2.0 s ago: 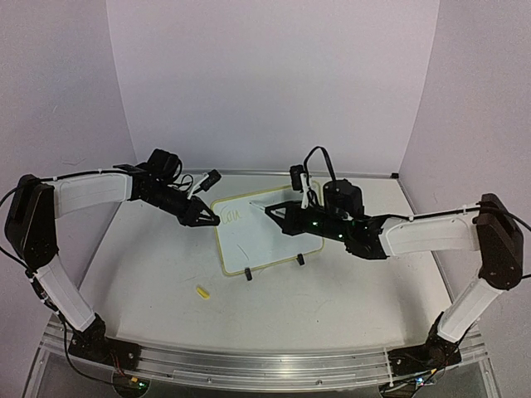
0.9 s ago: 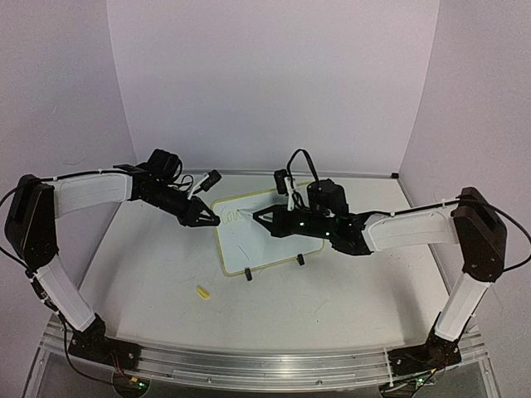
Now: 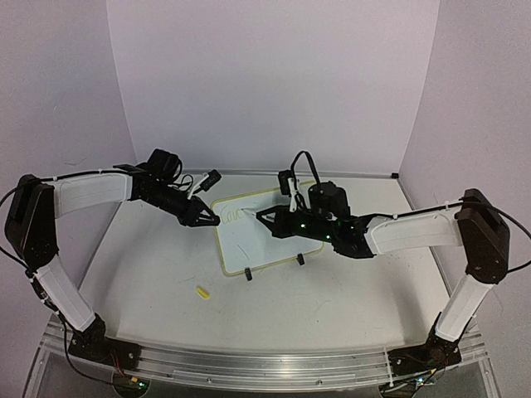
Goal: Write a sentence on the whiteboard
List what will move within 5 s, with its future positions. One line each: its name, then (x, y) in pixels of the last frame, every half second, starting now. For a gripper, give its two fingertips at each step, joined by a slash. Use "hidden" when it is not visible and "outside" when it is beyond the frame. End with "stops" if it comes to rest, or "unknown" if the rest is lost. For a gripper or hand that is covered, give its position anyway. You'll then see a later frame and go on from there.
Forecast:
white marker with yellow ink: (259, 216) (260, 217) (260, 218) (262, 217) (262, 217) (273, 214) (280, 216) (274, 216) (269, 217) stops
right gripper: (256, 216)/(257, 212) (256, 218)/(258, 213) (257, 219)/(259, 215) (259, 219)/(260, 215) (260, 219)/(261, 215) (270, 215)/(272, 211) (277, 216)/(278, 212) (271, 217)/(272, 213) (266, 218)/(267, 214) stops

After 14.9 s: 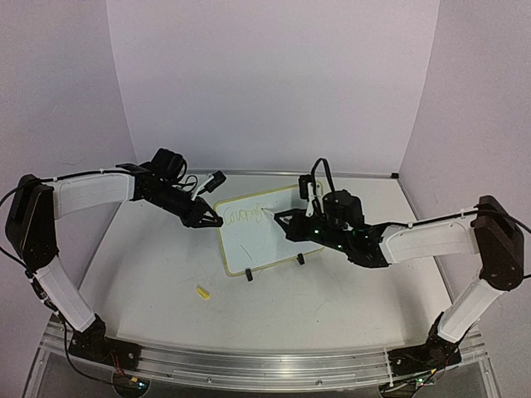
white marker with yellow ink: (276, 217) (278, 222) (280, 225) (282, 224) (297, 219) (302, 215) (295, 213) (297, 213) (301, 210) (296, 207) (295, 211)
right gripper: (274, 218)/(275, 214) (275, 223)/(276, 219) (278, 226)/(279, 221) (280, 224)/(281, 220) (294, 219)/(296, 215) (299, 215)/(301, 211) (292, 214)/(294, 210) (294, 213)/(295, 209) (298, 211)/(300, 207) (292, 208)/(295, 203) (292, 211)/(294, 207)

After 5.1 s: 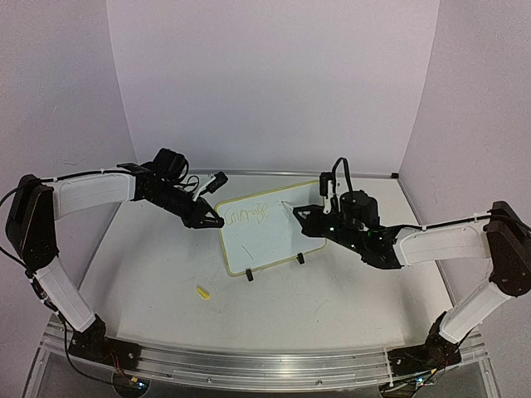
white marker with yellow ink: (295, 211) (297, 221) (300, 218) (302, 213) (299, 211) (300, 213) (301, 217) (301, 213) (300, 209) (313, 197) (309, 200)
right gripper: (292, 212)/(294, 208) (294, 222)/(296, 218) (297, 218)/(299, 214) (300, 214)/(301, 210) (296, 211)/(298, 207) (297, 213)/(299, 209) (299, 217)/(300, 213) (299, 213)/(300, 209) (297, 209)/(299, 205) (310, 197)/(312, 194) (306, 200)/(308, 196)

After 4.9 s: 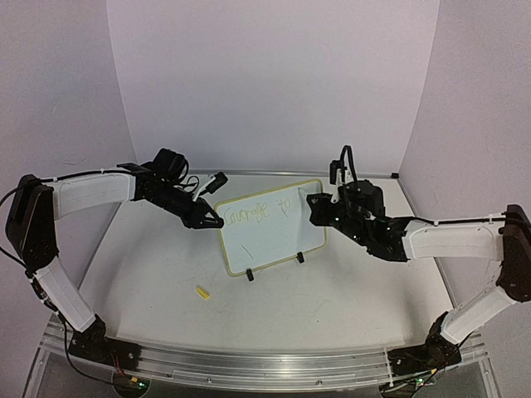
white marker with yellow ink: (309, 199) (309, 205) (311, 211) (311, 211) (309, 209) (311, 209) (311, 211) (311, 215) (316, 213) (314, 210) (313, 209)
right gripper: (306, 199)/(308, 195) (306, 205)/(308, 201) (308, 211)/(310, 207) (308, 211)/(311, 206) (307, 210)/(308, 205) (309, 209)/(311, 205) (309, 211)/(311, 207) (308, 215)/(311, 211) (313, 213)/(316, 209) (311, 210)/(314, 206) (311, 209)/(314, 205)

